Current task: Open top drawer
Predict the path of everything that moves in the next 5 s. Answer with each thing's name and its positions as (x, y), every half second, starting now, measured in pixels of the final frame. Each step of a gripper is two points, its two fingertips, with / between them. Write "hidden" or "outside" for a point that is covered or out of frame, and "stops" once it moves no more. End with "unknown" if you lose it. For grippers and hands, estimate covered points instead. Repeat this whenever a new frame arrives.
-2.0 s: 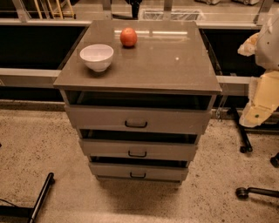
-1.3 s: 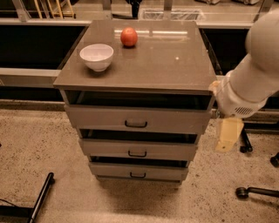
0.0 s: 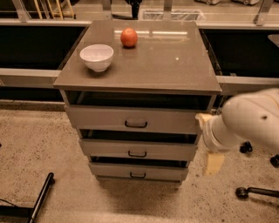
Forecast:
grey top drawer: (138, 113) (138, 113) (138, 113) (138, 113) (138, 113) (138, 113) (138, 113) (138, 113) (137, 114) (137, 116) (136, 118)
robot gripper with yellow fingers: (197, 116)/(208, 174) (191, 118)/(203, 174) (183, 122)/(198, 170) (183, 122)/(198, 171) (183, 119)/(198, 168) (187, 111)/(200, 158) (191, 107)/(200, 152) (189, 106)/(195, 147) (185, 108)/(187, 138) (183, 110)/(188, 141) (182, 110)/(192, 148)

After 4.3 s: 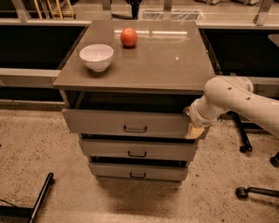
grey top drawer: (137, 115) (137, 118) (136, 118) (136, 118) (136, 118) (136, 118) (136, 120) (136, 121) (136, 122) (135, 124) (135, 128)
robot gripper with yellow fingers: (184, 110)/(187, 138) (182, 110)/(191, 146) (182, 106)/(192, 148) (180, 105)/(190, 146) (178, 110)/(186, 143) (178, 114)/(187, 144) (181, 119)/(188, 147) (182, 123)/(188, 146) (182, 124)/(187, 148) (181, 129)/(188, 155) (182, 135)/(187, 155)

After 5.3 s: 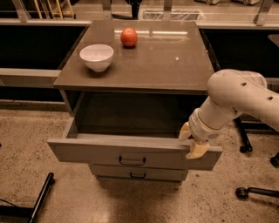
grey top drawer: (135, 132) (135, 132) (135, 132) (135, 132) (135, 132) (135, 132) (135, 132) (135, 132) (134, 135) (133, 142) (133, 142)
robot gripper with yellow fingers: (180, 139)/(187, 157) (177, 133)/(184, 150) (175, 125)/(177, 129) (179, 129)/(181, 132) (181, 133)/(183, 136) (181, 137)/(183, 140) (181, 142)/(184, 144) (180, 142)/(183, 145) (178, 132)/(185, 149) (179, 119)/(192, 163) (178, 116)/(192, 163)

